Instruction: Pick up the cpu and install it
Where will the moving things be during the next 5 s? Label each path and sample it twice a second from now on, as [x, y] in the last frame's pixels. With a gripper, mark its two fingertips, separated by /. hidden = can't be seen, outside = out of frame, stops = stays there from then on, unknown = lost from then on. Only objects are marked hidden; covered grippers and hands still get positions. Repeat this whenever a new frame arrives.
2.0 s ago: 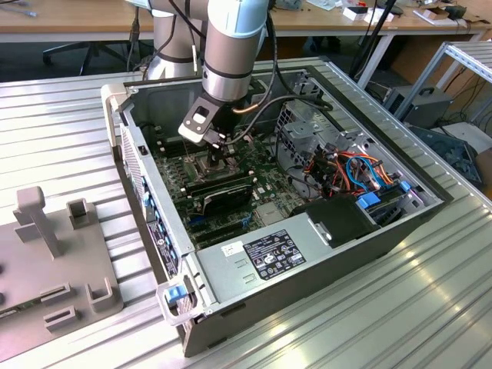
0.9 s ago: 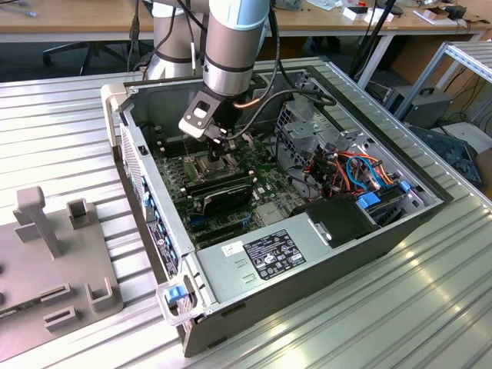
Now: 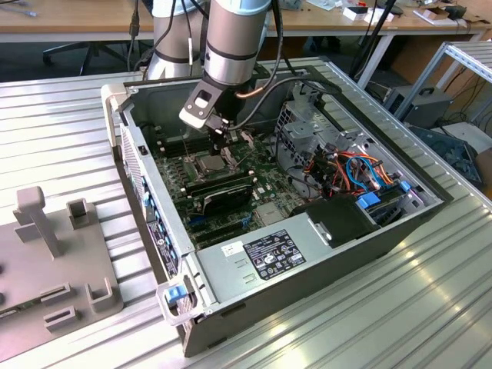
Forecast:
gripper: [215, 152]/[215, 152] [215, 152]/[215, 152] [216, 149]/[216, 149] [216, 149]/[216, 149] [216, 147]/[216, 147] [216, 146]/[216, 146] [216, 146]/[216, 146] [216, 146]/[216, 145] stops

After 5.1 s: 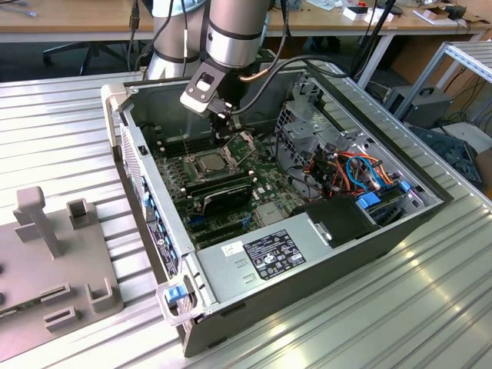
gripper: [217, 142]/[217, 142] [217, 142]/[217, 141] [217, 141]/[217, 141] [217, 141]/[217, 141] [217, 140]/[217, 140] [217, 140]/[217, 140] [219, 139]/[219, 139] [224, 138]/[224, 138] [229, 138]/[228, 137] stops

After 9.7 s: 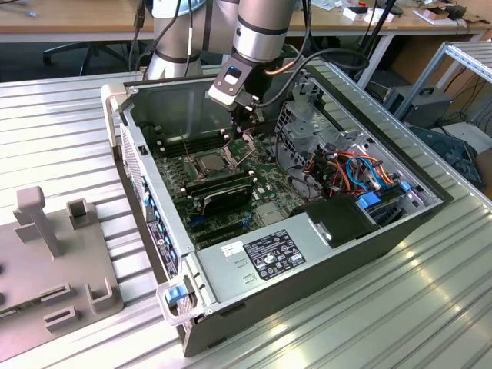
gripper: [237, 136]/[237, 136] [237, 136]/[237, 136] [240, 135]/[240, 135] [244, 134]/[244, 134] [250, 134]/[250, 133] [256, 133]/[256, 133] [260, 133]/[259, 133] [260, 136]/[260, 136] stops

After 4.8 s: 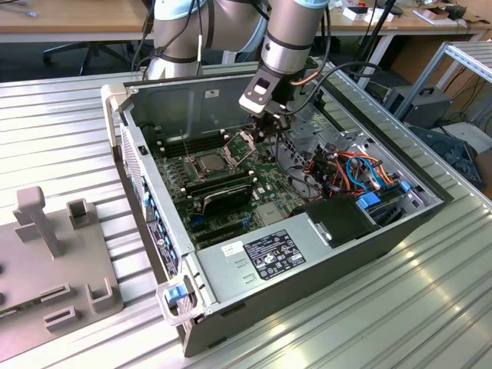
gripper: [259, 139]/[258, 139] [258, 139]/[258, 139] [258, 140]/[257, 139] [258, 140]/[257, 139] [257, 140]/[257, 139] [256, 140]/[256, 140] [256, 140]/[256, 140] [255, 140]/[255, 140] [252, 141]/[252, 141] [249, 142]/[249, 141] [245, 142]/[245, 142]

